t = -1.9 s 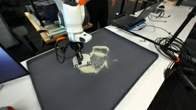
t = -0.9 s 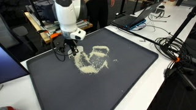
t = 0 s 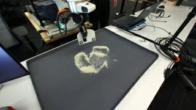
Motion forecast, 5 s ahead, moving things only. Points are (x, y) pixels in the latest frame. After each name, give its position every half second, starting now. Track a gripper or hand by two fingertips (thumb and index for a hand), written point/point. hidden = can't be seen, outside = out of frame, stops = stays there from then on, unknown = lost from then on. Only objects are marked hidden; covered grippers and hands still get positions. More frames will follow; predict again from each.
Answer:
white plastic scraper: (86, 37) (91, 31) (95, 26) (99, 26) (102, 27) (104, 27) (107, 28) (107, 29) (106, 29) (103, 28) (97, 22)
person's hand: (114, 5)/(115, 7) (117, 6)/(117, 8) (119, 7)/(119, 9) (120, 7)/(120, 9) (120, 6)/(120, 9) (121, 6)/(121, 9) (121, 6)/(121, 9) (120, 6)/(120, 9) (120, 6)/(120, 9) (119, 7)/(119, 9) (118, 6)/(118, 9)
gripper: (85, 41)/(85, 41) (90, 34)/(90, 34) (93, 30)/(93, 30) (97, 29)/(97, 29) (100, 30)/(100, 30) (100, 31)/(100, 31) (103, 31)/(104, 31) (107, 30)/(107, 31) (104, 32)/(104, 32) (100, 31)/(101, 31) (92, 26)/(92, 26)

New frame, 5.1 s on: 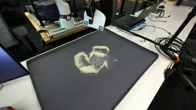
white plastic scraper: (95, 20) (92, 20) (89, 19) (87, 20) (87, 22) (85, 24) (80, 28) (74, 36) (73, 39) (75, 38) (78, 33)
gripper: (90, 24)/(90, 24) (85, 21)/(85, 21) (85, 23)/(85, 22) (82, 25)/(82, 25) (85, 26)/(85, 26) (81, 29)/(81, 28) (79, 31)/(79, 30) (76, 37)/(77, 36) (73, 44)/(73, 44) (78, 40)/(78, 39) (81, 33)/(81, 33)

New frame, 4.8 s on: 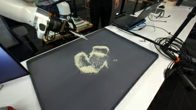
white plastic scraper: (78, 35) (79, 31) (77, 25) (78, 17) (88, 14) (93, 13) (100, 13) (98, 20) (92, 29) (95, 34) (97, 38)
gripper: (80, 36)/(80, 35) (81, 32)/(81, 32) (74, 28)/(74, 28) (76, 21)/(76, 20) (86, 19)/(86, 19) (92, 18)/(92, 17) (97, 18)/(97, 17) (96, 23)/(95, 23) (94, 32)/(93, 32) (95, 33)/(95, 33) (99, 39)/(99, 38)

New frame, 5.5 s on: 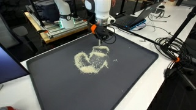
white plastic scraper: (100, 42) (100, 45) (99, 47) (98, 47) (94, 46) (90, 46) (86, 45) (86, 42) (91, 35) (97, 29) (102, 25)
gripper: (101, 43)/(100, 43) (101, 46)/(101, 46) (101, 47)/(100, 47) (100, 47)/(100, 47) (97, 47)/(97, 47) (92, 46)/(92, 46) (88, 45)/(87, 45) (87, 44)/(87, 44) (91, 37)/(91, 37) (98, 31)/(97, 31) (104, 27)/(103, 27)

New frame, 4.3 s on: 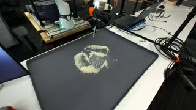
white plastic scraper: (95, 30) (100, 26) (106, 23) (106, 20) (106, 17) (107, 17) (107, 18) (106, 21) (105, 24) (105, 24) (109, 22)
gripper: (95, 33)/(95, 33) (102, 28)/(102, 28) (107, 26)/(106, 26) (106, 23)/(106, 22) (106, 20)/(106, 20) (106, 20)/(106, 20) (107, 21)/(107, 21) (107, 23)/(106, 23) (104, 26)/(104, 26) (105, 27)/(104, 27) (109, 25)/(108, 25)

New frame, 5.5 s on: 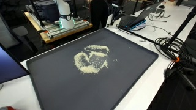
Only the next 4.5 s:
white plastic scraper: (111, 21) (108, 23) (105, 25) (105, 26) (104, 27) (100, 27) (94, 25) (91, 24) (89, 25) (88, 25)
gripper: (111, 25)/(111, 25) (108, 27)/(108, 27) (101, 31)/(101, 31) (103, 31)/(103, 31) (107, 30)/(107, 30) (96, 32)/(96, 32) (90, 29)/(91, 29) (86, 29)/(86, 29) (82, 30)/(82, 30) (84, 30)/(85, 29)

